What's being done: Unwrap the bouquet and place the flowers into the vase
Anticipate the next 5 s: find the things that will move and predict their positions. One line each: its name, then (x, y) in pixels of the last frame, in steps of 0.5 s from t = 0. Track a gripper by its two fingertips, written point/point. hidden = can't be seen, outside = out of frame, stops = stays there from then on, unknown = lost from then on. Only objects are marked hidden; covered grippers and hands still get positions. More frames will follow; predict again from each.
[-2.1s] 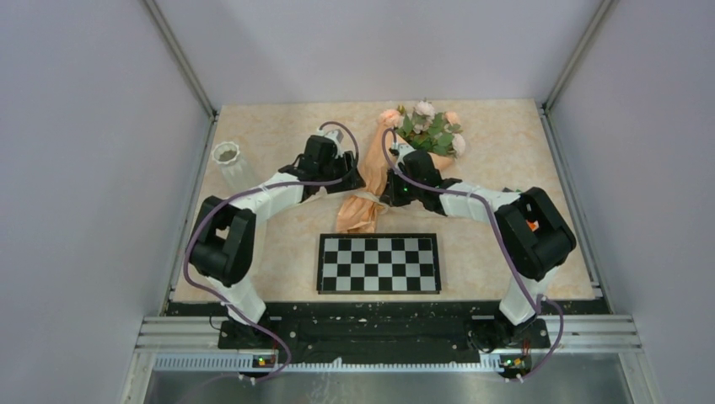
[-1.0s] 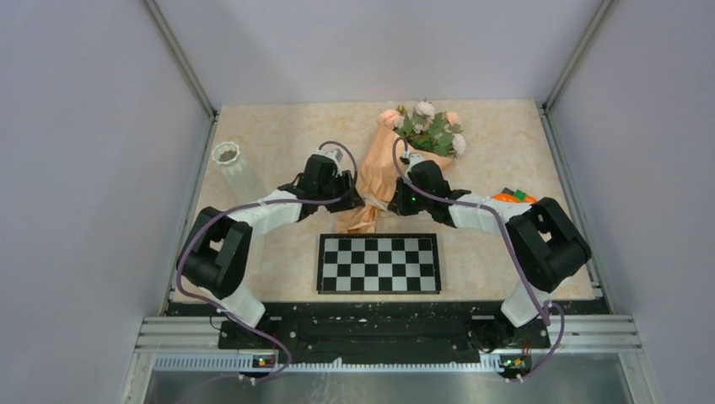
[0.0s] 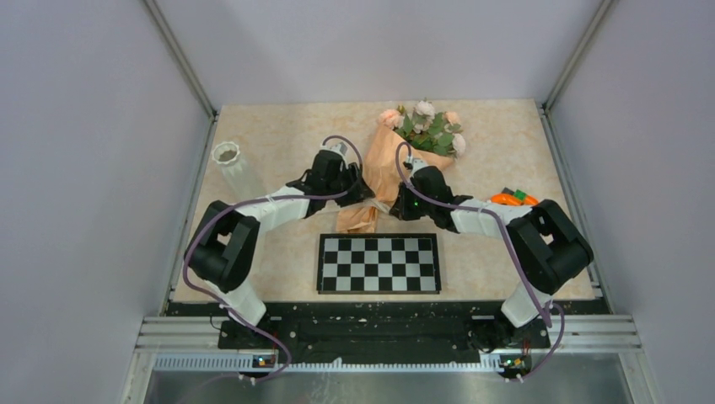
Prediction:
robot's left gripper: (364, 199)/(374, 195) (364, 199)/(374, 195) (368, 195)/(371, 194) (365, 188)/(365, 188) (358, 186)/(358, 186) (359, 192)/(360, 192) (358, 191)/(359, 191) (352, 187)/(352, 187) (340, 189)/(341, 189) (338, 195)/(346, 189) (345, 196)/(358, 187)
robot's right gripper: (391, 212)/(391, 211) (391, 211)/(391, 211) (391, 211)/(391, 211) (394, 210)/(394, 210) (398, 214)/(398, 214) (402, 211)/(403, 211) stops

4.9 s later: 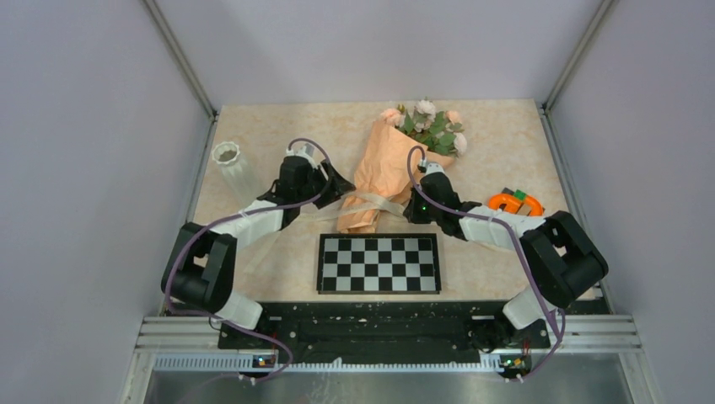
robot's left gripper: (341, 195)/(355, 187) (356, 195)/(369, 183) (361, 199)/(373, 187) (366, 200)/(375, 190) (371, 195)/(374, 191) (371, 189)/(371, 189) (349, 183)/(349, 183) (327, 185)/(327, 185) (312, 195)/(313, 194) (322, 192)/(336, 187) (364, 195)/(386, 198)

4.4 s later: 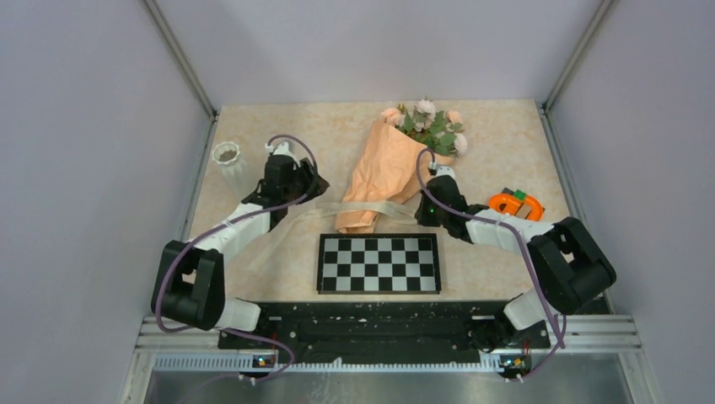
robot's left gripper: (316, 190)/(328, 184) (362, 196)/(384, 198) (362, 202)/(382, 207) (363, 204)/(374, 206) (358, 203)/(359, 204) (325, 198)/(325, 198) (290, 194)/(290, 194) (270, 213)/(271, 213) (269, 211)/(294, 201) (337, 210)/(362, 212) (357, 207)/(375, 211)
robot's right gripper: (417, 215)/(417, 215) (416, 214)/(417, 214) (416, 215)/(416, 215) (416, 215)/(416, 215) (418, 213)/(418, 213) (423, 213)/(424, 213) (438, 218)/(438, 218) (447, 220)/(451, 222) (431, 205)/(450, 206) (393, 208)/(410, 202) (383, 207)/(399, 198)

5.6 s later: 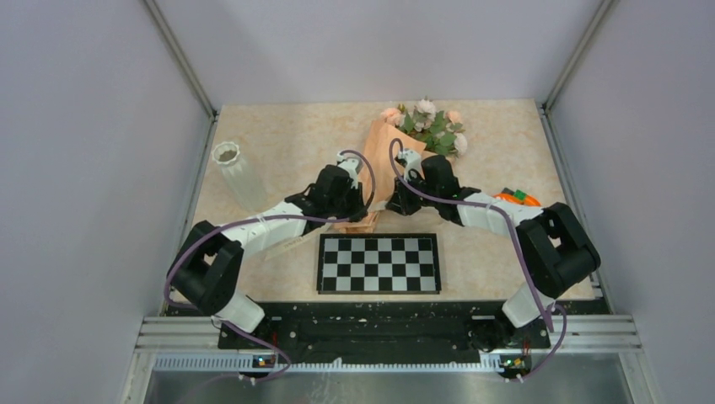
cream ribbon: (357, 214) (360, 212) (362, 210) (367, 207) (371, 216) (374, 219) (377, 221) stops
robot's left gripper: (364, 213)/(367, 213) (359, 211)/(359, 211) (342, 201)/(342, 201) (313, 183)/(313, 183) (295, 176)/(295, 176) (300, 180)/(312, 180) (321, 190)/(349, 198) (343, 220)/(372, 226) (354, 216)/(374, 222) (360, 215)/(372, 219) (362, 214)/(362, 214)
robot's right gripper: (386, 207)/(387, 206) (394, 202)/(394, 202) (424, 194)/(424, 194) (469, 188)/(470, 188) (521, 185)/(522, 186) (502, 193)/(529, 205) (466, 199)/(495, 206) (447, 212)/(471, 216) (440, 215)/(463, 218) (439, 215)/(460, 218) (436, 214)/(457, 217)

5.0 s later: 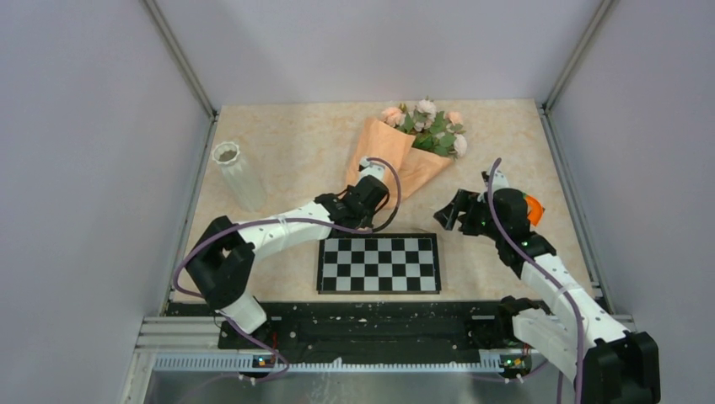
peach wrapping paper: (388, 173) (385, 172) (379, 171) (371, 169) (364, 168) stops
robot's left gripper: (362, 214)/(363, 214) (356, 204)/(356, 204) (341, 204)/(341, 204) (321, 201)/(322, 200) (293, 200)/(309, 198) (313, 194)/(338, 194) (337, 211)/(357, 210) (321, 214)/(338, 210) (305, 216)/(322, 210) (297, 216)/(316, 210) (304, 208)/(324, 201)
robot's right gripper: (436, 214)/(458, 217) (420, 215)/(440, 218) (381, 218)/(399, 218) (361, 219)/(376, 219) (365, 219)/(369, 219) (372, 221)/(372, 221) (375, 221)/(375, 221) (375, 221)/(375, 221) (375, 221)/(375, 221) (374, 222)/(378, 222) (374, 220)/(393, 218)

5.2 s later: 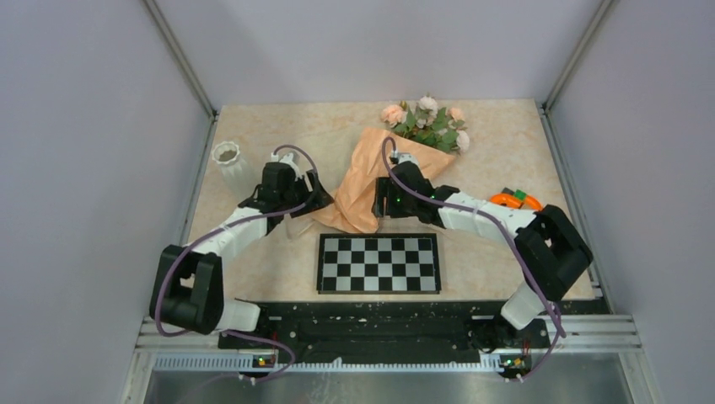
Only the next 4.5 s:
robot's left gripper: (314, 207)/(333, 200) (322, 210)/(335, 205) (319, 205)/(334, 198) (330, 208)/(346, 199) (342, 217)/(355, 210) (354, 214)/(355, 214) (366, 216)/(367, 216) (387, 222)/(388, 223) (393, 226)/(404, 236) (373, 210)/(399, 229)
robot's right gripper: (374, 209)/(393, 209) (368, 205)/(379, 204) (367, 206)/(383, 206) (388, 187)/(406, 188) (415, 184)/(433, 187) (416, 185)/(434, 188) (421, 190)/(439, 192) (423, 191)/(441, 195) (421, 193)/(443, 199) (412, 194)/(434, 198)

